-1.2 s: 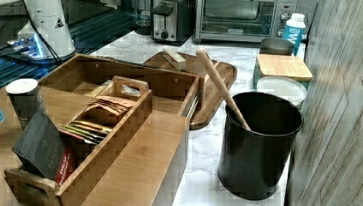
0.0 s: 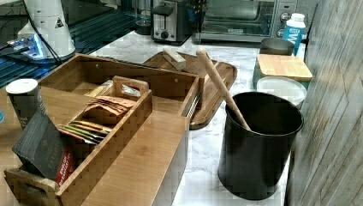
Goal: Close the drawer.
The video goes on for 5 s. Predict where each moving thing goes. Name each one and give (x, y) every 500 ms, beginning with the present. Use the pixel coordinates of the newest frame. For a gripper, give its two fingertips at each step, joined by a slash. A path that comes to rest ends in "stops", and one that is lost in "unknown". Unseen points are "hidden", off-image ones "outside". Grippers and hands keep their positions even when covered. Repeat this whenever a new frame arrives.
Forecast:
wooden drawer: (127, 91) (127, 91) (127, 91) (127, 91) (127, 91) (127, 92) (126, 93) (122, 99) (118, 104) hidden hidden
robot gripper: (199, 32)/(200, 31) (191, 42)/(193, 40) (184, 52)/(186, 50) (177, 60)/(179, 59) (173, 66)/(176, 64) (163, 69)/(165, 67) (148, 71)/(151, 70) (139, 77)/(142, 75) (135, 84)/(138, 82) (131, 90)/(134, 88) (126, 96)/(130, 94)

